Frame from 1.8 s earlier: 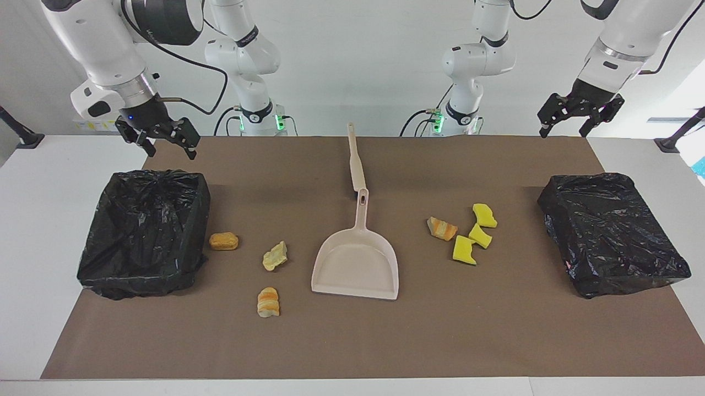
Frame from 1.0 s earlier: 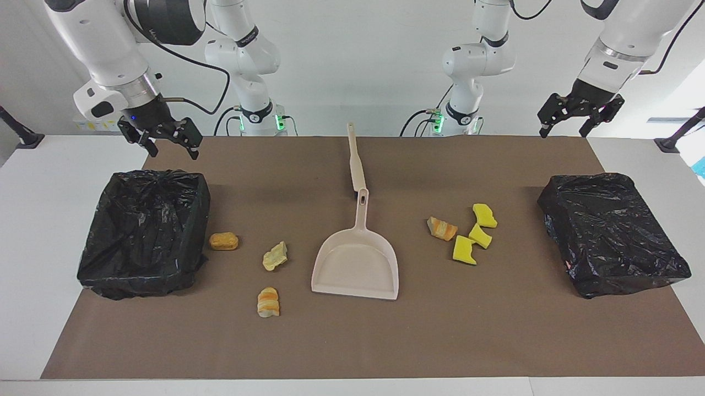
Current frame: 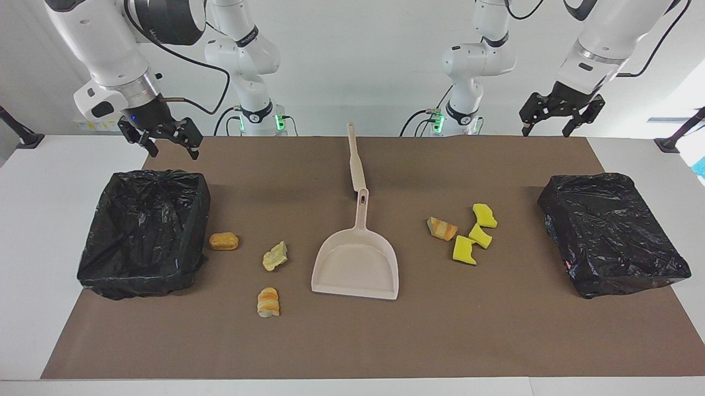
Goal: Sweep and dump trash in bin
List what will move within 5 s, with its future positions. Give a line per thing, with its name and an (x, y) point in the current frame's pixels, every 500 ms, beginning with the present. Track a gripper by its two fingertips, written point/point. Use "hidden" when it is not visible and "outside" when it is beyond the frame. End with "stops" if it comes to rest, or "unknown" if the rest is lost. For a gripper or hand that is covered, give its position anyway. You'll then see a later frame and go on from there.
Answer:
beige hand brush: (357, 163) (357, 163) (357, 163) (357, 163) (357, 163) (356, 165) (365, 165) (400, 159) (464, 172) (514, 202) (515, 215)
robot's left gripper: (526, 134)/(564, 134) (446, 140)/(481, 140) (385, 129)/(416, 131) (351, 139)/(378, 141) (340, 146)/(365, 148) (341, 147)/(361, 149) (356, 146)/(363, 146) (393, 129)/(401, 130) (451, 143)/(460, 143) (509, 181)/(518, 179) (499, 193)/(506, 192)
robot's right gripper: (157, 155)/(194, 157) (157, 155)/(194, 157) (157, 155)/(194, 157) (157, 155)/(194, 157) (157, 155)/(194, 157) (157, 155)/(194, 157) (157, 155)/(194, 157) (171, 156)/(209, 157) (254, 172)/(289, 170) (336, 190)/(369, 189) (343, 214)/(373, 215)

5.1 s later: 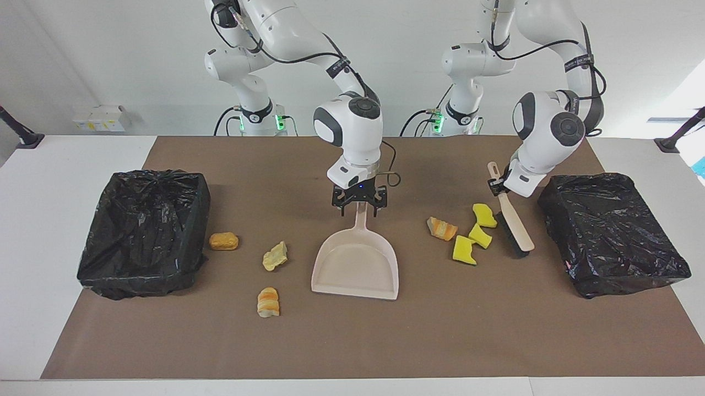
beige hand brush: (512, 216) (483, 213) (491, 217) (502, 219) (505, 219) (478, 215) (439, 209) (414, 201) (456, 210) (463, 227) (425, 223)
beige dustpan: (356, 255) (361, 254) (350, 252) (337, 250) (329, 241) (349, 225) (366, 225) (371, 224) (357, 222) (349, 225) (354, 229)
yellow-green sponge piece: (485, 215) (462, 213) (462, 217) (462, 217) (462, 217) (453, 217) (409, 212) (369, 211) (356, 211) (349, 212) (354, 217)
yellow-green sponge piece: (480, 235) (468, 233) (460, 233) (460, 233) (460, 233) (453, 233) (417, 229) (390, 232) (378, 236) (369, 239) (374, 242)
yellow-green sponge piece: (464, 250) (459, 250) (459, 250) (459, 250) (459, 250) (457, 252) (442, 254) (430, 254) (430, 254) (430, 254) (401, 244)
striped croissant piece: (442, 229) (442, 229) (434, 229) (434, 229) (434, 229) (426, 229) (395, 230) (371, 231) (359, 229) (352, 231) (356, 235)
robot's left gripper: (496, 194)/(504, 192) (470, 193)/(477, 192) (482, 196)/(490, 194) (505, 198)/(513, 197) (489, 196)/(498, 195) (473, 192)/(481, 192) (429, 188)/(436, 188) (400, 178)/(408, 178) (444, 181)/(453, 182) (464, 206)/(472, 207) (428, 197)/(435, 199)
robot's right gripper: (344, 215)/(373, 216) (355, 214)/(366, 214) (333, 210)/(344, 209) (291, 225)/(300, 220) (284, 219)/(288, 211) (310, 217)/(311, 208) (328, 224)/(328, 215) (330, 224)/(329, 215) (319, 221)/(319, 212) (310, 218)/(310, 209) (312, 224)/(313, 216)

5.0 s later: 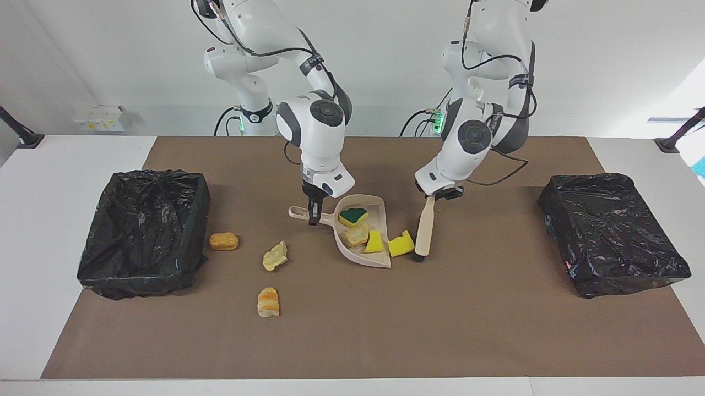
beige hand brush: (425, 223) (401, 206) (430, 184) (417, 172) (412, 172) (411, 182) (375, 171) (367, 168) stops
beige dustpan: (354, 229) (368, 235) (363, 238) (314, 237) (256, 233) (171, 217) (106, 193) (94, 187) (85, 182) (79, 179) (112, 184)
yellow-green sponge piece: (354, 217) (367, 222) (364, 225) (317, 223) (260, 219) (178, 203) (119, 180) (122, 183) (120, 182) (124, 201) (130, 227)
yellow-green sponge piece: (374, 242) (371, 253) (368, 258) (318, 259) (257, 257) (170, 241) (112, 221) (148, 233) (163, 242) (169, 246) (169, 246)
yellow-green sponge piece: (401, 244) (386, 242) (387, 244) (340, 243) (282, 239) (199, 223) (145, 212) (168, 233) (164, 230) stops
striped croissant piece: (356, 235) (360, 240) (358, 245) (308, 245) (248, 242) (161, 226) (110, 203) (146, 218) (146, 237) (143, 248) (143, 248)
robot's left gripper: (427, 197)/(435, 199) (400, 180)/(408, 182) (419, 158)/(427, 157) (404, 143)/(411, 141) (391, 148)/(398, 147) (401, 162)/(409, 161) (364, 145)/(371, 145) (359, 148)/(366, 148) (362, 150)/(373, 151) (365, 159)/(390, 160) (417, 187)/(444, 185)
robot's right gripper: (312, 224)/(313, 216) (323, 236)/(324, 228) (317, 236)/(318, 228) (275, 230)/(277, 221) (196, 234)/(200, 225) (110, 211)/(116, 201) (32, 173)/(38, 164) (28, 162)/(33, 152) (17, 153)/(21, 142) (20, 148)/(23, 136) (36, 152)/(40, 141)

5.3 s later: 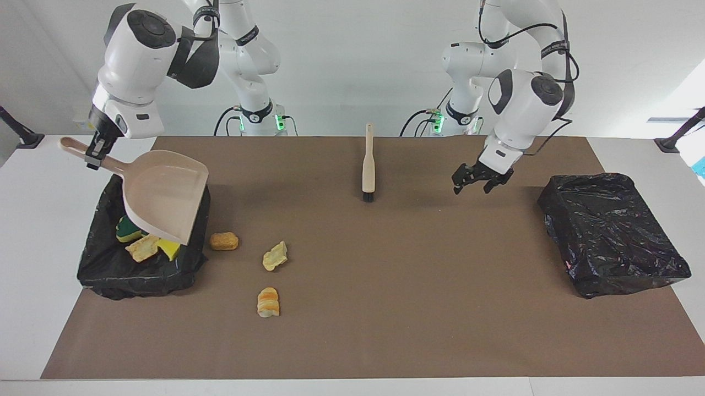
beige dustpan: (157, 191) (243, 215) (308, 243) (359, 265) (369, 278) stops
robot's left gripper: (457, 192)/(484, 192) (511, 167)/(543, 169) (532, 134)/(568, 135) (533, 140)/(570, 140) (535, 135)/(573, 136) (536, 135)/(573, 135) (539, 135)/(575, 135) (540, 135)/(576, 134) (540, 135)/(576, 134) (540, 135)/(576, 134) (534, 135)/(571, 135)
robot's right gripper: (91, 167)/(97, 157) (185, 181)/(194, 173) (281, 200)/(291, 196) (347, 219)/(358, 219) (357, 234)/(374, 234) (340, 214)/(373, 215) (333, 192)/(367, 194) (353, 167)/(384, 169) (357, 147)/(384, 149) (357, 147)/(379, 150) (363, 145)/(378, 147)

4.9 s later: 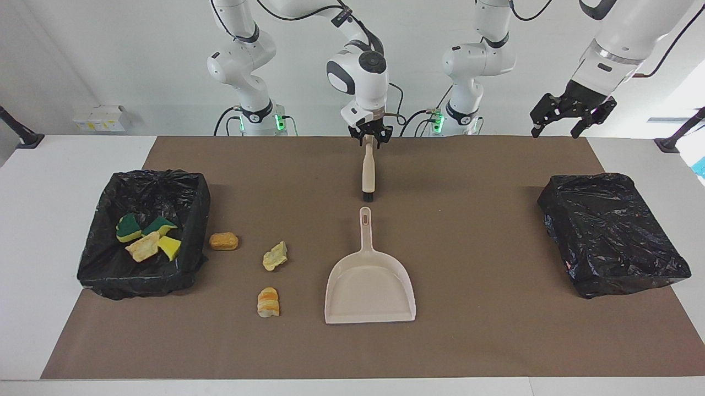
beige hand brush: (368, 168) (366, 167) (354, 167) (311, 174) (248, 194) (208, 213) (223, 225) (265, 225) (255, 228) (240, 260) (249, 282)
beige dustpan: (369, 278) (369, 278) (369, 278) (369, 278) (369, 278) (368, 279) (379, 273) (418, 247) (425, 226) (406, 219) (400, 217)
golden-brown bread roll: (224, 241) (224, 241) (224, 241) (224, 241) (224, 241) (224, 241) (239, 240) (282, 241) stops
robot's left gripper: (537, 135)/(574, 135) (485, 169)/(524, 174) (403, 224)/(439, 230) (362, 233)/(395, 240) (349, 225)/(379, 231) (362, 226)/(372, 228) (394, 222)/(405, 227) (460, 207)/(468, 216) (478, 204)/(482, 213) (451, 195)/(455, 204) (443, 187)/(449, 195)
robot's right gripper: (362, 145)/(378, 148) (367, 146)/(374, 147) (365, 144)/(372, 145) (316, 144)/(323, 146) (252, 166)/(260, 168) (214, 182)/(222, 184) (220, 199)/(228, 201) (266, 196)/(274, 196) (255, 194)/(264, 194) (223, 227)/(232, 225) (217, 265)/(226, 261)

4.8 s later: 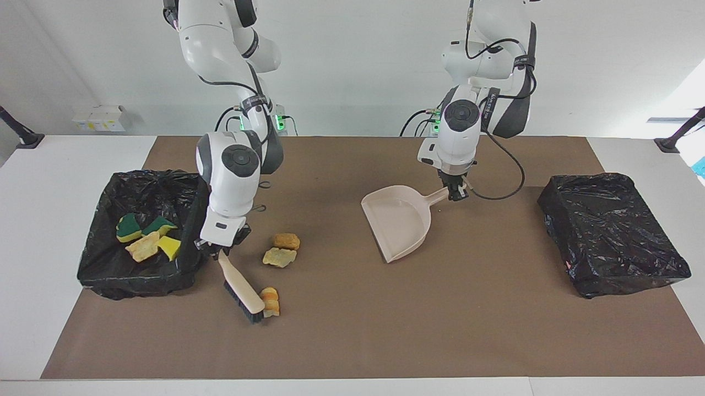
beige hand brush: (239, 284) (263, 281) (291, 251) (266, 247) (249, 233) (271, 231) (312, 226) (340, 213) (351, 206) (355, 213) (377, 211)
golden-brown bread roll: (286, 241) (286, 241) (291, 231) (290, 229) (290, 229) (296, 229) (328, 221) (360, 211) (387, 202) stops
pale yellow bread scrap: (280, 257) (280, 257) (291, 244) (294, 243) (294, 243) (296, 245) (331, 238) (369, 223) (400, 210) (405, 209) (410, 209)
striped croissant piece: (269, 303) (282, 290) (324, 254) (327, 251) (327, 251) (327, 251) (349, 252) (362, 252) (369, 253) (381, 241) (396, 225)
robot's left gripper: (447, 191)/(452, 199) (440, 185)/(446, 192) (439, 184)/(445, 191) (439, 184)/(445, 192) (435, 187)/(440, 195) (433, 186)/(438, 194) (433, 186)/(438, 193) (432, 185)/(437, 193) (432, 185)/(438, 192) (433, 179)/(440, 186) (434, 179)/(441, 186)
robot's right gripper: (216, 256)/(224, 253) (235, 261)/(243, 256) (279, 234)/(283, 228) (241, 225)/(248, 220) (235, 204)/(244, 203) (274, 199)/(282, 200) (301, 201)/(309, 200) (346, 179)/(353, 176) (332, 181)/(340, 178) (318, 219)/(325, 216) (354, 202)/(360, 197)

